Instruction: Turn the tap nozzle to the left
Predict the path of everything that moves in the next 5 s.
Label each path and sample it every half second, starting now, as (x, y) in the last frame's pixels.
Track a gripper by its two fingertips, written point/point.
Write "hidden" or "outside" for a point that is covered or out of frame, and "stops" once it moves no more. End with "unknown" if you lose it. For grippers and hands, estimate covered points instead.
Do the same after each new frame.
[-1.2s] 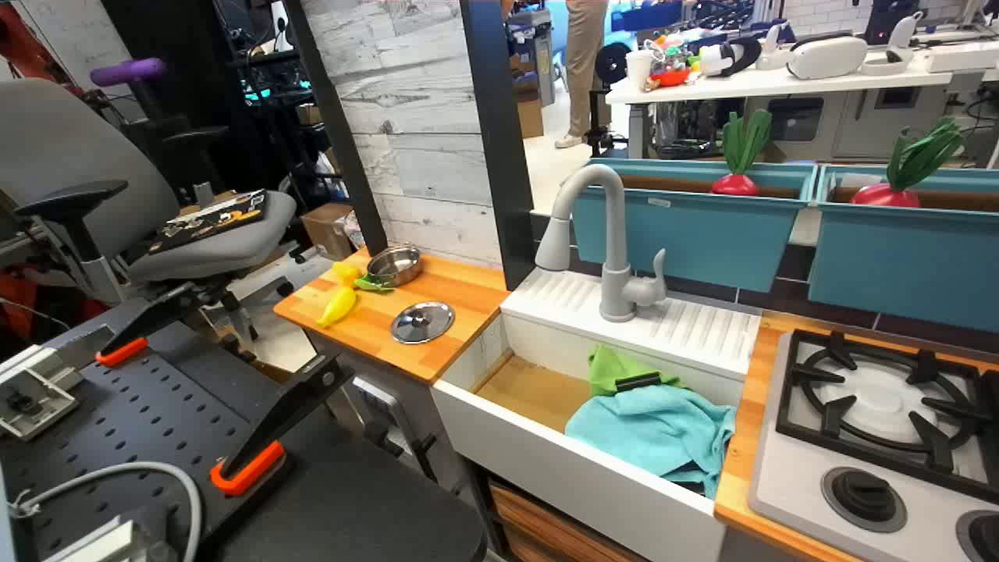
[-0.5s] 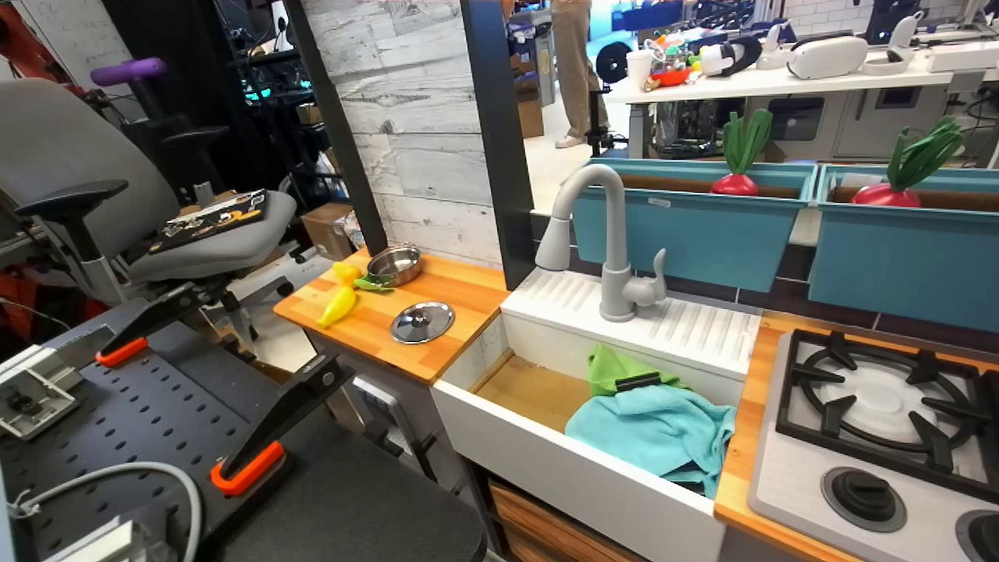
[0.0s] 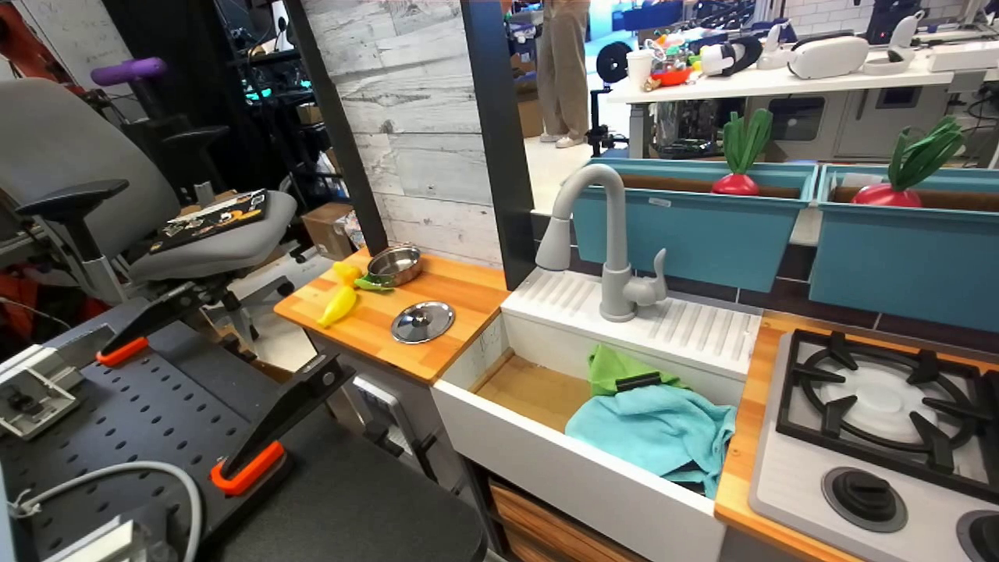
gripper: outside (384, 46)/(342, 19) (509, 131)/(457, 98) (567, 197)/(512, 160) (584, 228)/(530, 190) (575, 229)/(542, 204) (564, 219)/(552, 208) (545, 206)/(536, 194) (547, 190)/(542, 177) (548, 185)/(537, 156) (535, 105)/(514, 58)

